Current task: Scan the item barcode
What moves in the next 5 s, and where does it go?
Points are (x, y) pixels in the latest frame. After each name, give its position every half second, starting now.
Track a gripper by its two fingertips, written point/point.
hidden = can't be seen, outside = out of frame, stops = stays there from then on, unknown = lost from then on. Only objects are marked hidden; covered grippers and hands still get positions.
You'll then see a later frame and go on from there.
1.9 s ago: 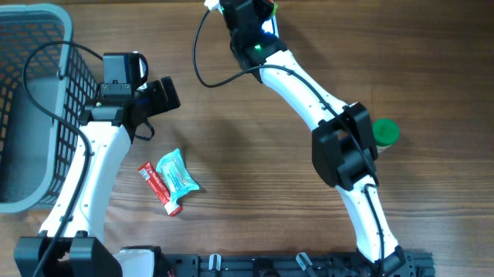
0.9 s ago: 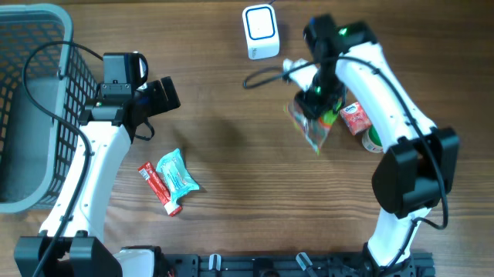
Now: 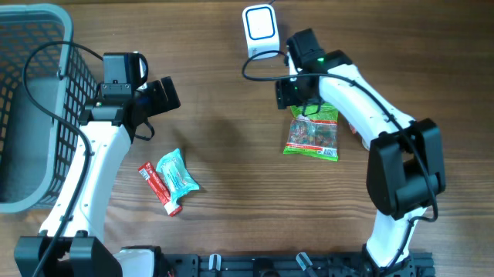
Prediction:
green and clear snack bag: (313, 131) (330, 135) (340, 136) stops
teal packet: (177, 175) (177, 175) (177, 175) (177, 175) (177, 175) (177, 175) (177, 175) (177, 175) (197, 154) (219, 147) (223, 157)
small pink pack: (355, 118) (363, 115) (373, 112) (373, 112) (373, 112) (373, 112) (373, 112) (373, 112) hidden hidden (373, 112)
left gripper: (164, 95)/(175, 92) (164, 95)/(175, 92) (164, 95)/(175, 92) (164, 95)/(175, 92) (164, 95)/(175, 92) (164, 95)/(175, 92) (165, 97)/(177, 94) (160, 166)/(180, 154) (187, 158)/(198, 148) (212, 140)/(221, 135) (207, 138)/(215, 134)
right gripper: (281, 96)/(294, 97) (281, 128)/(300, 130) (279, 130)/(298, 131) (261, 111)/(274, 109) (260, 108)/(272, 106) (260, 108)/(272, 105) (251, 109)/(267, 107) (256, 116)/(270, 114) (270, 113)/(285, 110) (261, 123)/(273, 121) (224, 142)/(235, 140)

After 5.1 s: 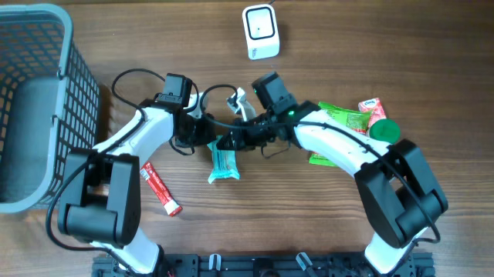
left gripper: (207, 138)/(215, 134) (196, 118)/(204, 114) (198, 123)/(206, 121) (197, 143)/(204, 141) (200, 148)/(208, 145) (200, 145)/(208, 142) (210, 148)/(218, 145) (196, 141)/(204, 138) (205, 147)/(214, 145) (193, 150)/(202, 148) (175, 145)/(184, 142)
right gripper: (219, 145)/(230, 143) (228, 182)/(238, 176) (239, 162)/(246, 158) (230, 151)/(239, 148) (223, 155)/(233, 152) (224, 142)/(234, 140) (230, 145)/(239, 142) (239, 143)/(248, 139) (245, 145)/(253, 142) (256, 141)/(265, 137) (282, 127)/(292, 124)

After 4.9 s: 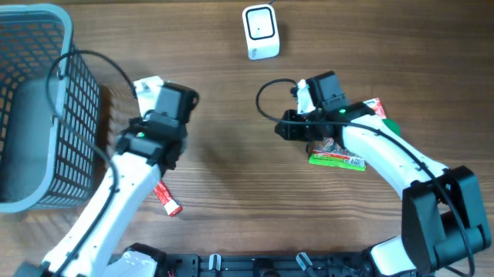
teal packet: hidden (213, 129) (226, 136) (228, 137) (236, 141) (238, 141) (239, 138) (248, 130) (269, 102) (288, 24) (264, 9)
left gripper: (166, 146)/(176, 145) (210, 140)/(216, 134) (219, 132)/(229, 129) (219, 128)/(229, 125) (218, 127)/(228, 125) (220, 134)/(229, 132) (215, 131)/(224, 129) (186, 112)/(195, 108) (161, 98)/(170, 93) stops
right gripper: (276, 129)/(286, 126) (303, 116)/(313, 115) (302, 119)/(312, 117) (302, 121)/(312, 119) (272, 133)/(282, 130) (250, 129)/(259, 126) (239, 124)/(249, 123) (248, 119)/(257, 122) (268, 101)/(277, 107) (283, 42)/(294, 45) (256, 12)/(266, 15)

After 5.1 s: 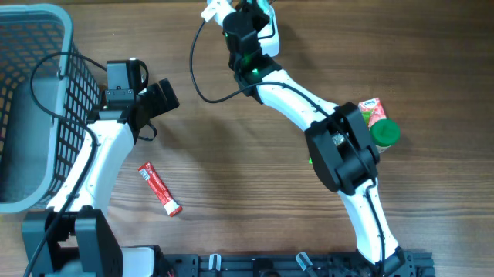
teal packet: (259, 6) (247, 13) hidden (354, 138) stops
red stick sachet: (160, 189) (160, 189) (160, 189) (160, 189) (160, 189) (160, 189) (189, 171) (213, 156) (213, 156) (219, 150) (239, 104)
left gripper: (163, 98)/(174, 92) (163, 98)/(174, 92) (163, 98)/(174, 92) (163, 98)/(174, 92) (161, 131)/(173, 125) (148, 195)/(168, 182) (160, 156)/(174, 147) (170, 125)/(180, 120) (171, 126)/(180, 122) (173, 125)/(182, 121) (174, 120)/(184, 116)
right gripper: (251, 6)/(260, 9) (243, 12)/(252, 17) (270, 4)/(281, 6) (342, 117)/(354, 115) (274, 124)/(289, 122) (271, 117)/(284, 115) (252, 127)/(265, 125) (235, 138)/(246, 135) (219, 152)/(230, 149) (215, 154)/(225, 152) (236, 110)/(245, 109)

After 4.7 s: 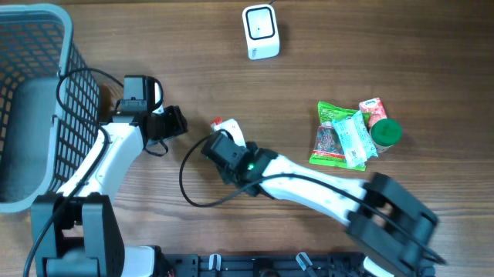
red stick sachet: (224, 145) (246, 83) (268, 20) (270, 20) (281, 33) (324, 138) (298, 142) stops
left gripper: (174, 123)/(184, 119) (174, 119)/(185, 114) (174, 114)/(186, 110) stops
right gripper: (220, 149)/(228, 147) (244, 90)/(254, 89) (269, 30)/(279, 32) (270, 31)/(279, 31) (278, 43)/(288, 43) (308, 134)/(323, 132) (295, 126)/(315, 125) (363, 147)/(400, 146) (412, 162)/(464, 161) (357, 138)/(401, 131) (343, 143)/(384, 140)

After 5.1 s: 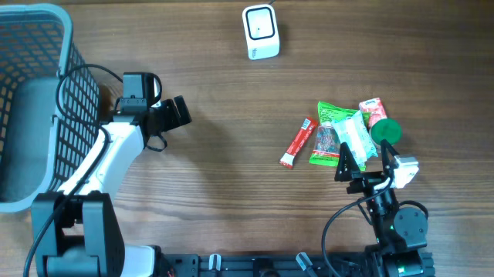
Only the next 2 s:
left gripper: (174, 114)/(186, 109) (174, 114)/(186, 109) (121, 129)/(159, 131) (84, 142)/(141, 148) (113, 145)/(162, 146)

